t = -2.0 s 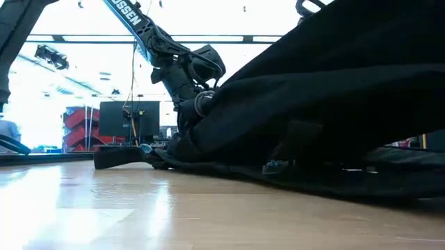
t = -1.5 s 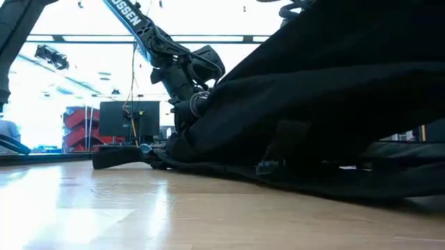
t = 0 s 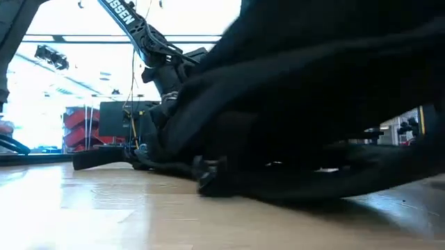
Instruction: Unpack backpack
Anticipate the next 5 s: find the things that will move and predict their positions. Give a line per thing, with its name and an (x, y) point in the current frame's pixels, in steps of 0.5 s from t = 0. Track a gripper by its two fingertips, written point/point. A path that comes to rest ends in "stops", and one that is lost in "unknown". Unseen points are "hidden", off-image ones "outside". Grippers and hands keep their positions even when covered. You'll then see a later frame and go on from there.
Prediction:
black backpack: (306, 99) (297, 100) (293, 103) (292, 107) (306, 104) (314, 102) (310, 105) (305, 108) (303, 114) (304, 126) (306, 138)
left gripper: (186, 142)/(193, 138) (183, 142)/(190, 138) (183, 142)/(190, 138) (185, 142)/(192, 138) (199, 139)/(206, 136) (211, 121)/(218, 118) (215, 81)/(221, 78) (219, 41)/(223, 38) (221, 34)/(227, 31) (222, 76)/(231, 72) (222, 118)/(236, 112)
right gripper: outside outside outside outside outside outside outside outside (292, 86)/(308, 91) (301, 102)/(323, 106) (309, 118)/(337, 122)

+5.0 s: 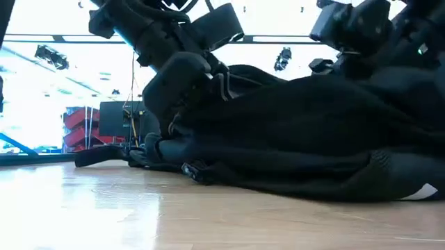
black backpack: (306, 138) (303, 138) (308, 138) (316, 138) (320, 138) (318, 136) (311, 134) (299, 131) (282, 128) (273, 121) (271, 121)
white mesh pouch with yellow trim: hidden hidden hidden hidden hidden hidden hidden (268, 144) (259, 143) hidden hidden
left gripper: (222, 118)/(236, 112) (209, 124)/(228, 118) (210, 134)/(228, 128) (221, 147)/(232, 139) (233, 137)/(241, 130) (241, 128)/(249, 123) (236, 141)/(245, 136) (227, 153)/(235, 147) (222, 156)/(230, 150) (227, 109)/(235, 103) (215, 116)/(225, 112)
right gripper: (309, 118)/(337, 122) (310, 113)/(340, 117) (305, 113)/(337, 116) (295, 116)/(330, 118) (306, 123)/(350, 126) (309, 130)/(348, 133) (300, 135)/(329, 138) (291, 139)/(315, 143) (279, 142)/(299, 145) (268, 117)/(286, 123) (265, 110)/(282, 115)

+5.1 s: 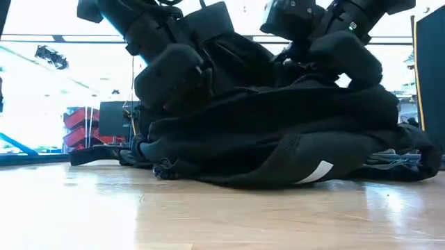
black backpack: (271, 122) (270, 126) (269, 131) (267, 135) (265, 132) (263, 127) (261, 123) (259, 116) (257, 110) (256, 107) (254, 104)
white mesh pouch with yellow trim: hidden hidden hidden hidden hidden hidden (250, 126) (247, 113) (243, 97) (245, 85) (247, 73)
left gripper: (212, 121)/(222, 117) (216, 131)/(226, 127) (221, 141)/(230, 137) (224, 149)/(234, 145) (228, 147)/(238, 143) (237, 130)/(245, 126) (246, 114)/(253, 110) (244, 92)/(251, 87) (240, 68)/(246, 64) outside outside
right gripper: (264, 110)/(282, 115) (263, 121)/(278, 126) (262, 132)/(275, 137) (261, 140)/(273, 146) (263, 137)/(275, 143) (265, 128)/(276, 134) (267, 119)/(278, 125) (263, 109)/(273, 115) (257, 99)/(266, 104) (246, 69)/(252, 75) (234, 40)/(238, 45)

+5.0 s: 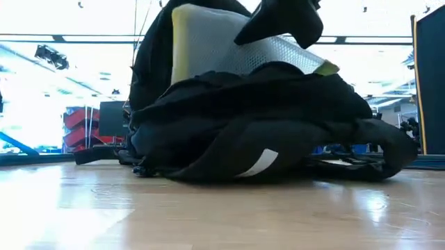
black backpack: (254, 104) (254, 104) (254, 104) (254, 104) (258, 104) (261, 104) (264, 104) (264, 104) (263, 104) (266, 102) (270, 100)
white mesh pouch with yellow trim: (247, 73) (247, 74) (247, 75) (248, 76) (251, 77) (254, 77) (257, 78) (257, 78) (257, 77) (253, 58) (248, 36)
left gripper: outside outside outside (179, 76)/(186, 68) (189, 70)/(195, 62) (199, 64)/(204, 57) (207, 58)/(211, 52) (207, 58)/(211, 51) (208, 52)/(212, 46) outside outside
right gripper: (234, 40)/(238, 45) (234, 43)/(238, 48) (234, 46)/(238, 50) (236, 45)/(241, 49) (250, 29)/(254, 33) (263, 14)/(268, 17) (281, 13)/(287, 17) (318, 69)/(331, 80) (313, 79)/(320, 89) (295, 47)/(301, 53) (277, 8)/(283, 11)

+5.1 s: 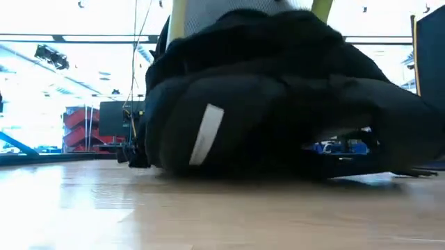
black backpack: (271, 99) (269, 109) (268, 118) (272, 123) (276, 129) (273, 132) (259, 132) (248, 131) (244, 130) stops
white mesh pouch with yellow trim: (247, 31) (235, 35) (222, 39) (202, 44) (182, 49) (175, 54) (187, 57) (204, 59) (225, 59) (237, 61) (248, 69)
right gripper: (273, 0)/(280, 2) outside outside outside outside outside outside outside outside outside (298, 8)/(305, 16)

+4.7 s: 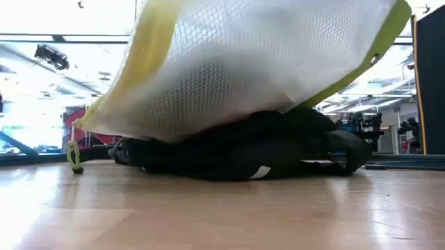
black backpack: (243, 129) (243, 128) (243, 119) (244, 122) (244, 124) (245, 126) (234, 128) (214, 131) (183, 128) (163, 125) (162, 127)
white mesh pouch with yellow trim: (240, 62) (254, 73) (275, 87) (279, 90) (284, 94) (289, 97) (310, 132) (342, 162) (355, 169) (351, 174) (347, 174)
left gripper: outside (177, 17)/(183, 15) (224, 20)/(230, 14) (218, 45)/(226, 39) (213, 70)/(221, 64) (207, 95)/(217, 89) (189, 120)/(199, 116) (161, 145)/(171, 142) (135, 123)/(146, 118) (130, 96)/(143, 89) (166, 102)/(181, 94)
right gripper: outside (298, 8)/(305, 16) (414, 69)/(421, 81) (407, 73)/(415, 84) (400, 76)/(408, 87) (393, 80)/(402, 90) (412, 105)/(420, 113) (428, 125)/(435, 132) outside (424, 126)/(438, 131) (421, 126)/(436, 131)

